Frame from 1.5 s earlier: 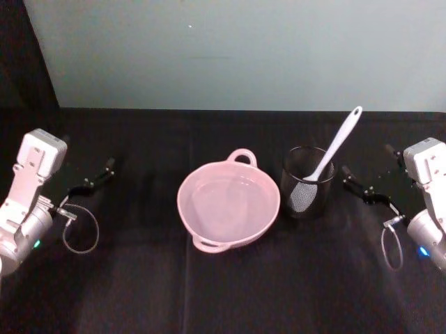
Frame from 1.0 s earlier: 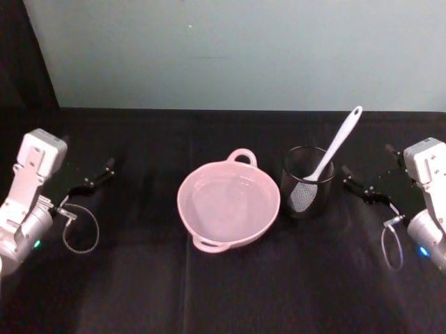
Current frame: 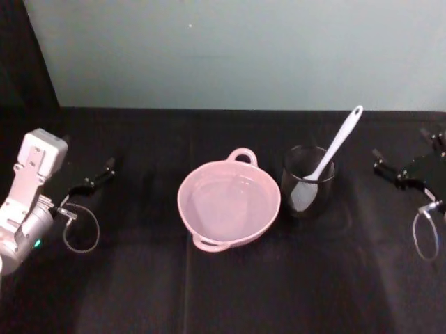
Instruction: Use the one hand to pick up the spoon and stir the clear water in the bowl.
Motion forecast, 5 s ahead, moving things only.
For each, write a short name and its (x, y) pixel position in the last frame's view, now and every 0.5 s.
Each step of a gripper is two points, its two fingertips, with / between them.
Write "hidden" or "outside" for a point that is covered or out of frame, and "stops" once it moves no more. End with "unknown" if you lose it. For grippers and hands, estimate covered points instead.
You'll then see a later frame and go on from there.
white silicone spoon: (324, 162) (324, 162) (324, 162) (324, 162) (324, 162) (324, 162) (324, 162) (325, 159) (335, 135) (317, 136) (278, 153)
robot's right gripper: (374, 155)/(419, 133) (369, 141)/(397, 148) (343, 134)/(366, 147) (333, 128)/(359, 137) (330, 127)/(357, 132) (329, 127)/(357, 131) (334, 128)/(351, 130) (342, 130)/(347, 130) (350, 107)/(355, 107) (349, 47)/(354, 44) (261, 96)/(265, 91)

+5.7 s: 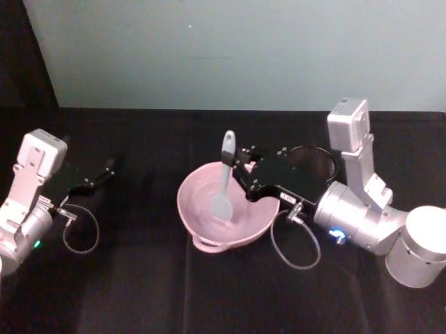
white silicone spoon: (225, 177) (223, 161) (232, 161) (238, 170) (218, 165) (244, 150) (237, 174) (216, 168) (242, 149) (251, 165) (242, 156)
robot's right gripper: (223, 158)/(227, 153) (210, 143)/(215, 139) (243, 127)/(248, 123) (235, 154)/(240, 150) (216, 139)/(220, 136) (250, 123)/(255, 120) (234, 154)/(239, 150) (212, 143)/(217, 140) (251, 115)/(256, 113) (245, 151)/(250, 148) (209, 152)/(214, 148)

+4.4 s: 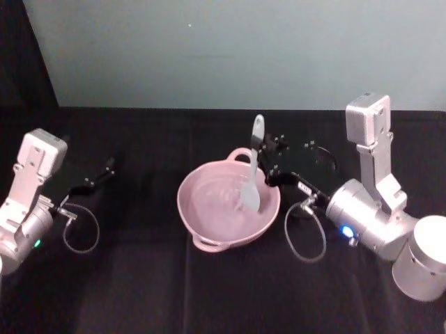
white silicone spoon: (253, 166) (244, 158) (235, 150) (226, 157) (216, 164) (213, 168) (234, 165) (256, 162) (269, 165) (257, 175) (224, 183)
robot's right gripper: (252, 144)/(257, 141) (210, 159)/(214, 156) (230, 123)/(235, 120) (248, 137)/(253, 134) (216, 161)/(221, 157) (206, 136)/(211, 133) (230, 117)/(235, 114) (257, 123)/(262, 120) (274, 137)/(279, 134) (258, 148)/(263, 144) (223, 158)/(228, 154)

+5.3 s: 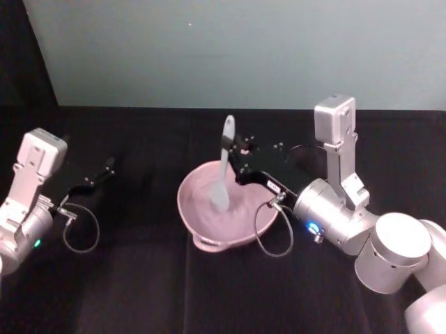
white silicone spoon: (223, 167) (253, 155) (240, 183) (235, 169) (242, 156) (256, 145) (277, 123) (318, 105) (338, 115) (335, 134) (327, 149)
robot's right gripper: (225, 142)/(230, 139) (255, 130)/(260, 127) (239, 160)/(244, 157) (217, 150)/(221, 147) (240, 127)/(245, 124) (257, 118)/(262, 116) (284, 84)/(289, 83) (347, 59)/(351, 59) (363, 74)/(368, 74) (353, 102)/(357, 103) (342, 118)/(346, 119)

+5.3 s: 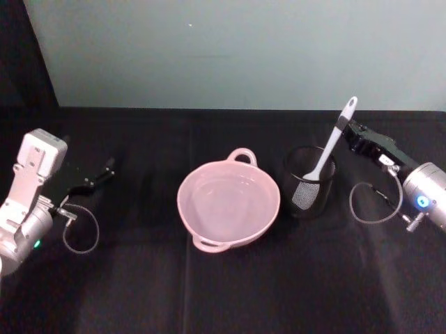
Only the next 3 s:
robot's right gripper: (339, 123)/(343, 123) (337, 127)/(341, 127) (332, 125)/(343, 126) (326, 124)/(349, 126) (322, 130)/(356, 126) (354, 139)/(399, 123) (410, 153)/outside

